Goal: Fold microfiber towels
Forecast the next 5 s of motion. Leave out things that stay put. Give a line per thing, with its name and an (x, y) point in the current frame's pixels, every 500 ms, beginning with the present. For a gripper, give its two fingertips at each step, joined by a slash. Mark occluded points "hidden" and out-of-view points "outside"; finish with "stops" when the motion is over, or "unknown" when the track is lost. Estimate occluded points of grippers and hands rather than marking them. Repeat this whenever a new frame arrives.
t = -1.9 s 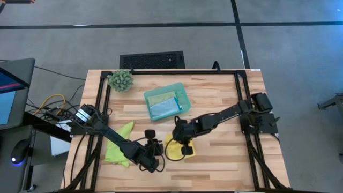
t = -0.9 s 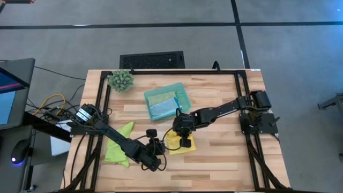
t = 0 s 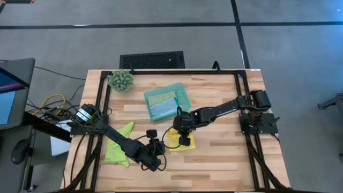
robot's left gripper: (164, 142)/(164, 144) (163, 142)/(164, 144) (167, 143)/(168, 145) (170, 147)/(170, 149) (169, 146)/(169, 148) (167, 132)/(167, 134) (160, 130)/(161, 132) (162, 131)/(162, 133) (162, 129)/(163, 131) (163, 130)/(163, 132) (163, 134)/(163, 136)
robot's right gripper: (178, 133)/(178, 132) (181, 124)/(182, 121) (179, 140)/(179, 137) (178, 127)/(178, 125) (179, 130)/(179, 129) (182, 130)/(182, 129) (181, 132)/(181, 131) (171, 135)/(172, 134) (167, 139)/(168, 139) (167, 133)/(167, 132) (168, 134)/(168, 134)

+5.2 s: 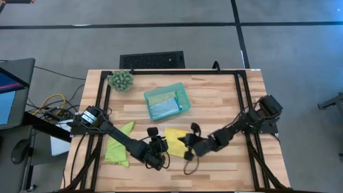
robot's left gripper: (165, 136)/(165, 139) (165, 137)/(166, 139) (168, 125)/(169, 127) (166, 127)/(167, 129) (167, 129)/(168, 131) (171, 136)/(171, 139) (168, 146)/(168, 149) (170, 149)/(170, 151) (170, 142)/(170, 144) (168, 144)/(169, 146) (165, 139)/(166, 141)
robot's right gripper: (178, 138)/(178, 138) (184, 135)/(184, 134) (183, 140)/(183, 139) (186, 143)/(186, 142) (185, 128)/(185, 128) (186, 142)/(187, 141) (191, 152)/(191, 151) (184, 160)/(184, 158) (177, 162)/(176, 155) (178, 162)/(176, 155) (177, 160)/(176, 153)

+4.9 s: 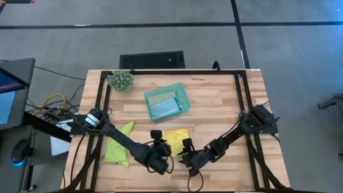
yellow microfiber towel: (176, 143) (176, 144) (176, 144) (176, 150) (175, 151) (176, 153) (177, 153) (179, 155) (180, 157) stops
robot's left gripper: (166, 140)/(167, 142) (162, 136)/(163, 138) (163, 136)/(163, 138) (159, 138)/(159, 140) (159, 135)/(160, 137) (165, 150)/(165, 150) (168, 157)/(168, 157) (167, 161)/(167, 161) (168, 158)/(168, 158) stops
robot's right gripper: (178, 161)/(177, 154) (177, 158)/(176, 152) (177, 156)/(176, 154) (179, 161)/(179, 160) (179, 160)/(179, 160) (179, 162)/(179, 162) (179, 162)/(179, 161) (181, 164)/(181, 163) (183, 167)/(183, 167) (184, 166)/(184, 165) (179, 151)/(179, 151)

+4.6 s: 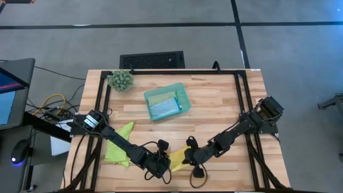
robot's left gripper: (168, 157)/(168, 157) (168, 157)/(168, 157) (169, 157)/(169, 157) (166, 155)/(166, 155) (170, 156)/(170, 156) (168, 155)/(168, 155) (172, 155)/(172, 155) (165, 147)/(165, 147) (172, 148)/(172, 148) (169, 150)/(169, 150) (170, 150)/(170, 150)
robot's right gripper: (183, 163)/(183, 163) (179, 150)/(179, 150) (179, 150)/(179, 150) (178, 151)/(178, 151) (178, 151)/(178, 150) (181, 139)/(182, 136) (186, 153)/(186, 151) (186, 150)/(186, 149) (184, 151)/(184, 150) (184, 151)/(184, 150) (185, 154)/(186, 149)

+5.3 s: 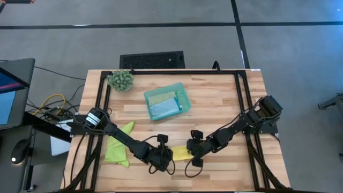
yellow microfiber towel: (182, 153) (183, 152) (182, 153) (183, 153) (184, 153) (185, 152) (188, 156) (190, 159) stops
robot's left gripper: (170, 150)/(170, 150) (170, 151)/(170, 151) (170, 151)/(170, 151) (170, 151)/(170, 151) (169, 149)/(169, 149) (169, 148)/(169, 148) (169, 154)/(169, 154) (170, 158)/(170, 158) (176, 155)/(176, 155) (178, 152)/(179, 157) (178, 164)/(178, 166)
robot's right gripper: (188, 152)/(188, 150) (189, 149)/(189, 149) (189, 152)/(189, 151) (186, 152)/(186, 151) (189, 149)/(189, 148) (193, 152)/(193, 152) (195, 155)/(195, 154) (198, 166)/(198, 159) (196, 165)/(196, 157) (200, 159)/(201, 154) (203, 163)/(203, 158)

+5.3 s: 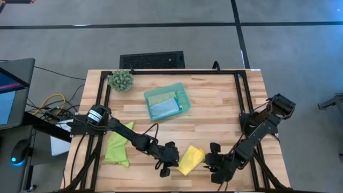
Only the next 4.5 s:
yellow microfiber towel: (191, 160) (190, 160) (190, 160) (189, 160) (191, 157) (194, 154) (196, 153) (197, 154) (199, 154) (200, 155)
robot's left gripper: (178, 166)/(178, 166) (178, 164)/(178, 164) (179, 161)/(179, 161) (180, 156)/(179, 161) (181, 153)/(181, 159) (184, 148)/(184, 152) (184, 143)/(184, 145) stops
robot's right gripper: (203, 166)/(203, 161) (191, 154)/(191, 145) (190, 152)/(189, 146) (190, 149)/(190, 148) (196, 151)/(196, 151) (203, 149)/(203, 149) (203, 147)/(203, 147) (206, 155)/(206, 155) (208, 154)/(208, 153) (210, 159)/(212, 154)

